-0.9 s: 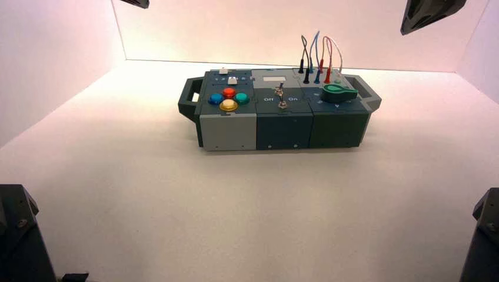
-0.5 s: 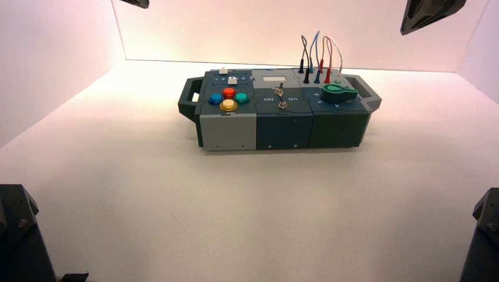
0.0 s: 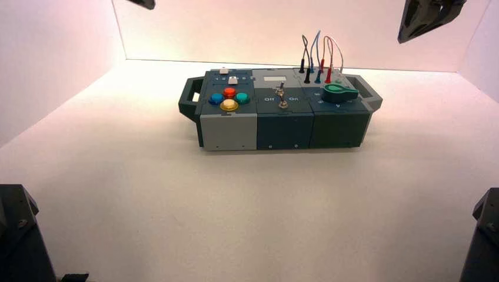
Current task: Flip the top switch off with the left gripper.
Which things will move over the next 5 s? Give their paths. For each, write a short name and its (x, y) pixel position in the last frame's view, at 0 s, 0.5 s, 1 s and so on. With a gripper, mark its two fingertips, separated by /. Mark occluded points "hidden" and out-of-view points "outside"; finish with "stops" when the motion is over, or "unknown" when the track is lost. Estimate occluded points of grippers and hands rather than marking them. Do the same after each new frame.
robot's left gripper: outside outside (211, 27)/(211, 27) (235, 53)/(236, 53) (248, 42)/(249, 42) (251, 50)/(251, 50) (267, 62)/(267, 62) (283, 51)/(283, 51) (289, 67)/(289, 67) (287, 77)/(287, 77) (284, 81)/(284, 81)
robot's right gripper: (412, 33)/(414, 33) (405, 52)/(406, 52) (387, 62)/(418, 64) (376, 71)/(405, 72) (372, 70)/(373, 70) (359, 74)/(360, 74) (350, 80)/(350, 80) stops

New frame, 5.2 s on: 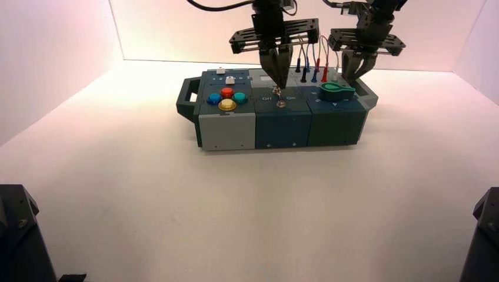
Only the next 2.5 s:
robot's left gripper: (281, 80)/(281, 80) (266, 73)/(267, 73) (264, 52)/(264, 52) (259, 57)/(259, 57) stops
robot's right gripper: (346, 82)/(346, 82) (346, 81)/(347, 81) (349, 79)/(349, 79) (355, 68)/(355, 68) (367, 56)/(367, 56) (373, 33)/(373, 33)

